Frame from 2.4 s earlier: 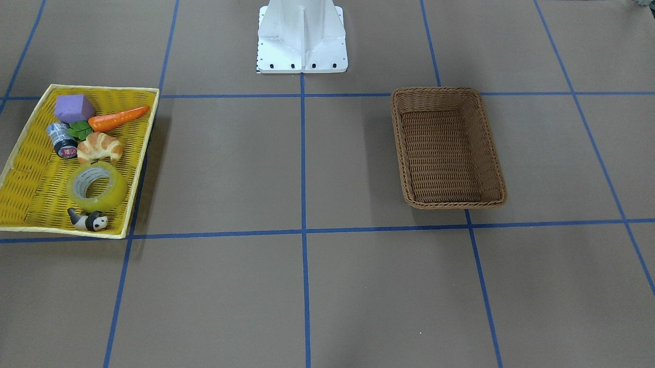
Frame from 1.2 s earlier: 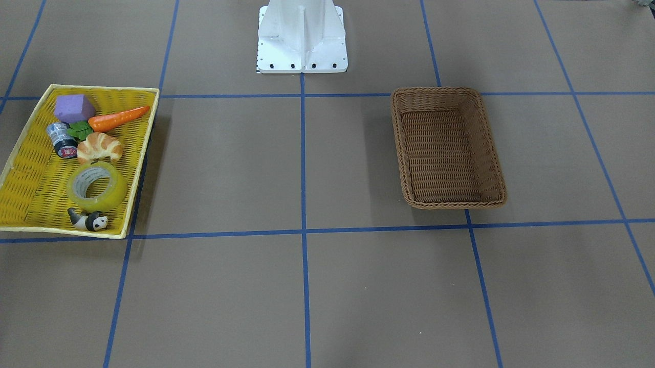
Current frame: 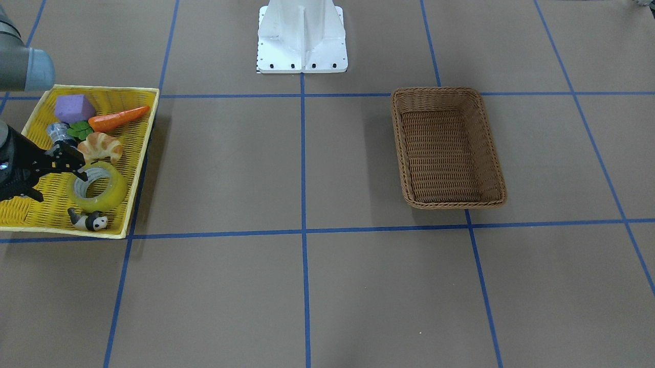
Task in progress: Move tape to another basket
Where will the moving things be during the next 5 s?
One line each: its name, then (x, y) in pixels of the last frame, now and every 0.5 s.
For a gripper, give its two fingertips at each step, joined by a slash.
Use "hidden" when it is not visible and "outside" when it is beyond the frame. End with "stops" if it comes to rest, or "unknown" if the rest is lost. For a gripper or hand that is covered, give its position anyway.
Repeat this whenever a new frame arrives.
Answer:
yellow tape roll: (98, 186) (98, 186) (98, 184) (99, 176) (100, 168) (109, 164) (152, 157) (208, 111) (264, 63) (293, 38) (308, 25)
robot's left gripper: outside outside outside outside outside outside outside outside/(636, 130) (585, 106)/(581, 85) (518, 70)/(528, 31) (445, 41)/outside
robot's right gripper: (88, 181)/(46, 200) (86, 180)/(45, 194) (92, 182)/(54, 196) (91, 186)/(65, 196) (90, 182)/(82, 186) (97, 174)/(88, 179) (165, 162)/(156, 167) (245, 121)/(238, 127) (281, 75)/(277, 83) (306, 45)/(303, 54) (319, 31)/(316, 41)

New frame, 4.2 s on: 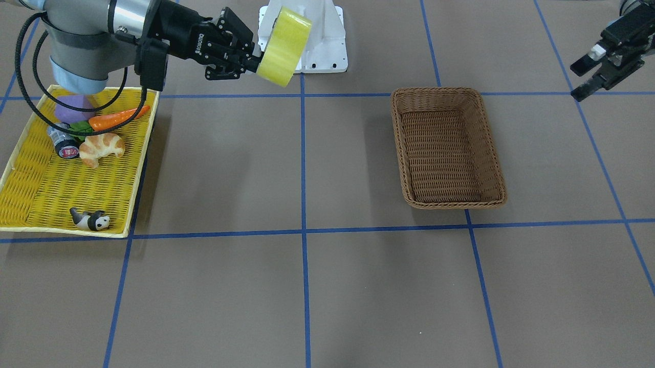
yellow tape roll: (283, 46) (298, 33) (313, 20) (322, 14) (329, 12) (333, 14) (338, 16) (337, 17) (338, 16) (348, 14) (395, 45)
robot's left gripper: (565, 93)/(567, 66) (493, 58)/(509, 14) (423, 35)/outside (384, 27)/outside (364, 20)/outside (351, 12)/outside (340, 3)/outside outside outside outside outside
robot's right gripper: (291, 62)/(287, 71) (310, 40)/(307, 49) (322, 29)/(320, 38) (332, 22)/(329, 32) (334, 23)/(331, 32) (339, 28)/(336, 37) (343, 28)/(340, 37) (343, 28)/(340, 37) (341, 29)/(338, 38) (345, 20)/(336, 45) (318, 37)/(305, 72)

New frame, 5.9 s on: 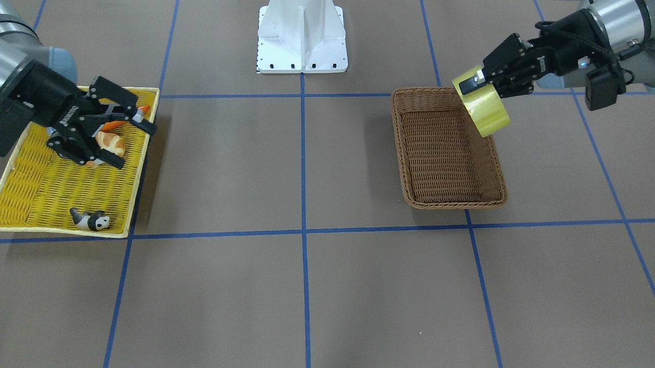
yellow tape roll: (482, 101) (498, 126) (514, 150) (525, 170) (498, 151) (476, 144) (462, 152) (449, 160) stops
robot's left gripper: (463, 96)/(460, 90) (494, 129)/(489, 124) (512, 157)/(505, 153) (502, 163)/(493, 160) (474, 141)/(465, 139) (448, 141)/(439, 139) (442, 151)/(432, 149) (452, 146)/(421, 140) (516, 144)/(476, 139) (620, 143)/(579, 137) outside/(647, 125)
robot's right gripper: (164, 137)/(133, 168) (74, 199)/(25, 225) outside outside outside outside outside outside outside outside outside

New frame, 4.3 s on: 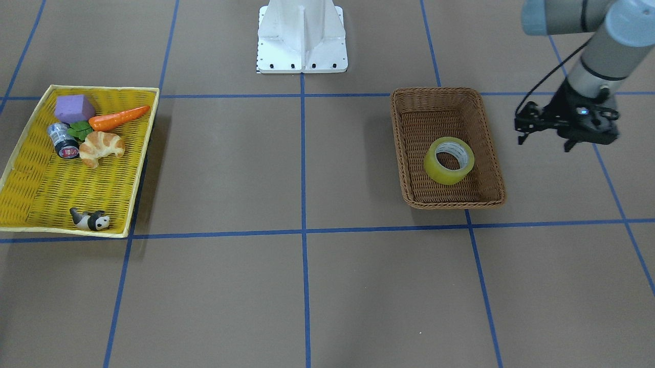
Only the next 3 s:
robot's left gripper: (590, 148)/(548, 140) outside/(627, 128) outside outside stops

